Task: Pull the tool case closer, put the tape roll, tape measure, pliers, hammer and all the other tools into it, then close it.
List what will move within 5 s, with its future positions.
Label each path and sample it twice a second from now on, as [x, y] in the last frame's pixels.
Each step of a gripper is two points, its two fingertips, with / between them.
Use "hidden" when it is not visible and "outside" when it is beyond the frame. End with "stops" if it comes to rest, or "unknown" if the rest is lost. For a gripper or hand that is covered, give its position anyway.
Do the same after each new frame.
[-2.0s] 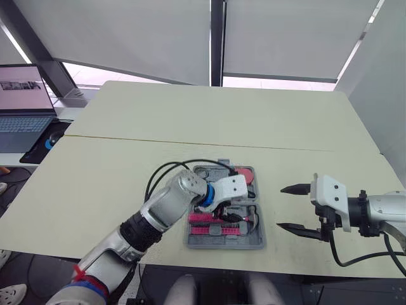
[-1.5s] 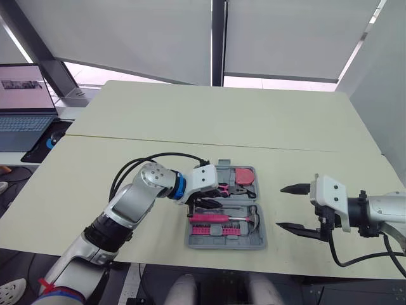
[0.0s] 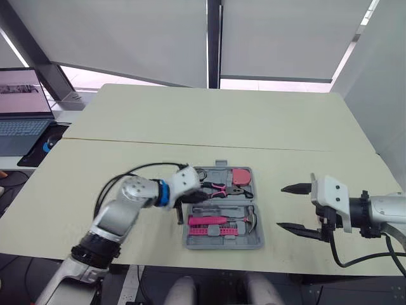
pink-handled screwdriver: [324, 205] [324, 205] [324, 205] [324, 205] [324, 205] [324, 205] [323, 205] [323, 203] [294, 212] [283, 220] [277, 216]
left gripper: [208, 194]/[207, 198] [130, 202]/[134, 202] [76, 207]/[89, 206] [69, 200]/[95, 201] [112, 179]/[135, 191] [191, 169]/[200, 201] [206, 176]/[210, 213] [206, 175]/[211, 212] [205, 178]/[209, 214] [207, 181]/[208, 220] [207, 182]/[207, 222]
right gripper: [281, 190]/[277, 223] [321, 177]/[305, 200] [351, 178]/[327, 192] [356, 190]/[332, 204] [352, 193]/[329, 207] [329, 187]/[306, 198] [330, 199]/[305, 200] [327, 200]/[317, 201] [298, 209]/[289, 212] [286, 216]/[278, 218] [281, 212]/[271, 213]

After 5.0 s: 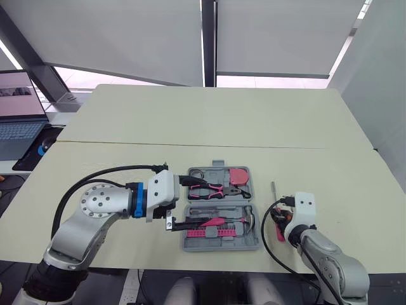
pink-handled screwdriver: [277, 216] [280, 216] [280, 216] [280, 216] [280, 216] [288, 216] [299, 215] [301, 213] [294, 206] stops
left gripper: [207, 182]/[207, 222] [204, 185]/[204, 224] [205, 185]/[207, 223] [206, 187]/[210, 224] [204, 191]/[212, 228] [204, 190]/[211, 227] [204, 188]/[211, 225] [207, 187]/[213, 225] stops
right gripper: [281, 212]/[271, 213] [296, 186]/[273, 191] [296, 196]/[274, 197] [293, 204]/[274, 203] [285, 210]/[274, 210] [290, 210]/[282, 214] [298, 209]/[294, 217] [301, 208]/[295, 214] [294, 199]/[285, 204] [302, 194]/[285, 203] [300, 196]/[284, 204]

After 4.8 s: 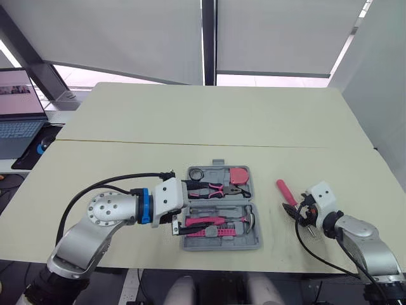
pink-handled screwdriver: [294, 204] [294, 204] [300, 201] [281, 208] [245, 227] [226, 238] [220, 241] stops
left gripper: [207, 185]/[213, 223] [209, 184]/[214, 222] [202, 178]/[208, 215] [171, 194]/[176, 229] [156, 212]/[158, 249] [160, 216]/[160, 255] [163, 217]/[163, 255] [164, 216]/[165, 255] [166, 216]/[167, 254] [160, 208]/[165, 243] [158, 202]/[163, 223]
right gripper: [302, 194]/[282, 204] [297, 199]/[287, 204] [300, 196]/[293, 200] [280, 202]/[276, 209] [244, 224]/[243, 232] [227, 236]/[226, 243] [220, 239]/[219, 245] [219, 230]/[216, 250] [215, 232]/[214, 240] [216, 223]/[217, 227] [236, 206]/[236, 209]

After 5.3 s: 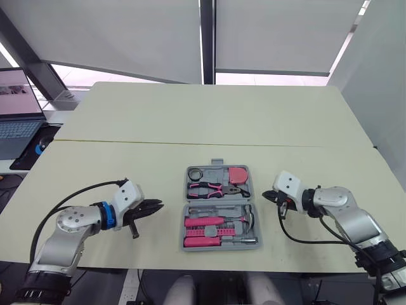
grey tool case: [221, 208] [221, 208] [219, 210] [217, 214] [217, 218] [217, 222] stops
pink-handled screwdriver: [218, 241] [218, 241] [213, 244] [210, 249] [211, 254] [211, 259] stops
left gripper: [162, 201]/[164, 205] [181, 199]/[182, 202] [187, 200]/[189, 202] [186, 203]/[188, 205] [185, 207]/[187, 209] [185, 212]/[187, 213] [183, 211]/[184, 213] [183, 222]/[182, 226] [203, 240]/[202, 244] [205, 244]/[204, 247] [206, 246]/[205, 249]
right gripper: [263, 193]/[262, 195] [256, 198]/[255, 201] [251, 203]/[249, 205] [249, 207]/[247, 209] [249, 211]/[247, 213] [249, 214]/[247, 216] [249, 214]/[247, 216] [273, 208]/[272, 210] [267, 210]/[266, 212] [268, 201]/[265, 204] [263, 193]/[259, 195]

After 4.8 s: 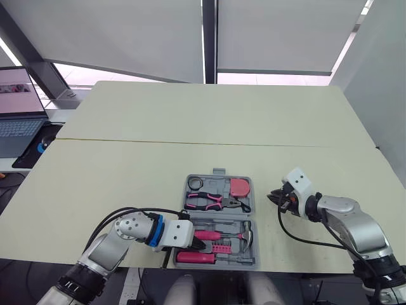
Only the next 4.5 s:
grey tool case: [217, 222] [215, 223] [213, 224] [207, 224] [202, 224] [201, 224] [201, 228] [207, 237] [210, 242] [211, 245]
pink-handled screwdriver: [211, 259] [210, 259] [208, 260] [206, 261] [204, 262] [204, 264] [204, 264] [208, 263] hidden hidden
left gripper: [206, 245]/[206, 248] [206, 247]/[205, 250] [205, 248]/[204, 251] [202, 251]/[201, 254] [200, 252]/[199, 255] [199, 254]/[199, 257] [198, 255]/[197, 259] [157, 262]/[157, 266] [160, 253]/[160, 257] [162, 247]/[163, 250]
right gripper: [271, 192]/[266, 196] [252, 194]/[248, 194] [235, 193]/[232, 191] [229, 180]/[221, 183] [225, 172]/[214, 180] [223, 173]/[214, 187] [221, 176]/[216, 196] [237, 197]/[237, 227] [250, 217]/[251, 236] [260, 233]/[262, 243]

